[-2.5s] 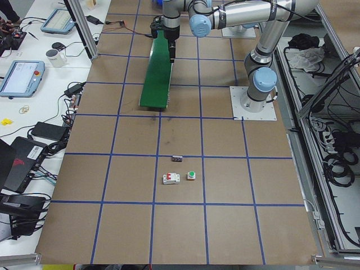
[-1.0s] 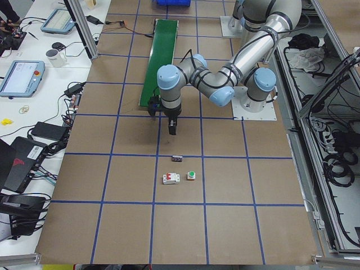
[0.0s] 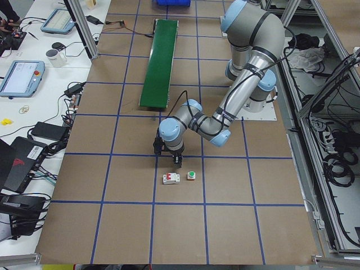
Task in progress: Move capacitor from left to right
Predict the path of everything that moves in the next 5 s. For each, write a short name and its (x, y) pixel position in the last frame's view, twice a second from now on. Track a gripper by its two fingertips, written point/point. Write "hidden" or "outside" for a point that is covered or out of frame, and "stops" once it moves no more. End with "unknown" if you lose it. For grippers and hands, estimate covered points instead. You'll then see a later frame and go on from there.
small dark cylindrical capacitor: (177, 159) (175, 154) (173, 150) (170, 144) (154, 102) (152, 94) (152, 93) (154, 93) (155, 87) (156, 80) (157, 74)
robot's left gripper: (180, 163)/(180, 148) (182, 164)/(180, 149) (181, 160)/(180, 154) (173, 145)/(173, 139) (156, 105)/(157, 100) (154, 96)/(155, 91) (156, 100)/(157, 95) (158, 98)/(158, 86) (163, 85)/(164, 73) (172, 78)/(171, 66) (173, 78)/(172, 67)

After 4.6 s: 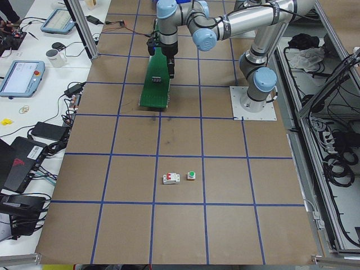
small dark cylindrical capacitor: (156, 79) (158, 73) (158, 68) (159, 63) (160, 59) (161, 54) (161, 50) (162, 45) hidden hidden hidden
robot's right gripper: outside outside (176, 3)/outside (168, 18)/(167, 10) (164, 26)/(164, 19) (165, 28)/(165, 21) stops

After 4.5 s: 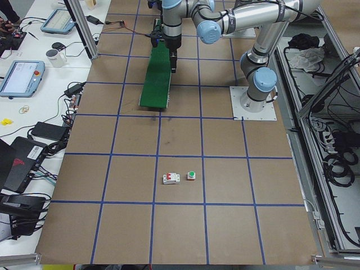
robot's right gripper: (164, 29)/(165, 22) (164, 29)/(166, 23) (164, 31)/(166, 24) (165, 31)/(166, 25) (166, 30)/(167, 27) (161, 17)/(161, 14) outside outside outside outside outside

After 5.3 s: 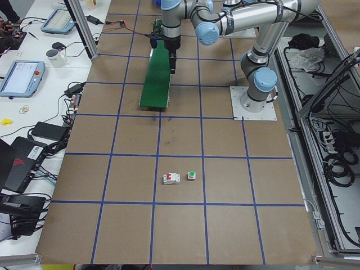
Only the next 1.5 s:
robot's left gripper: (173, 74)/(173, 63) (173, 73)/(173, 62) (172, 67)/(172, 55) (172, 63)/(174, 51)

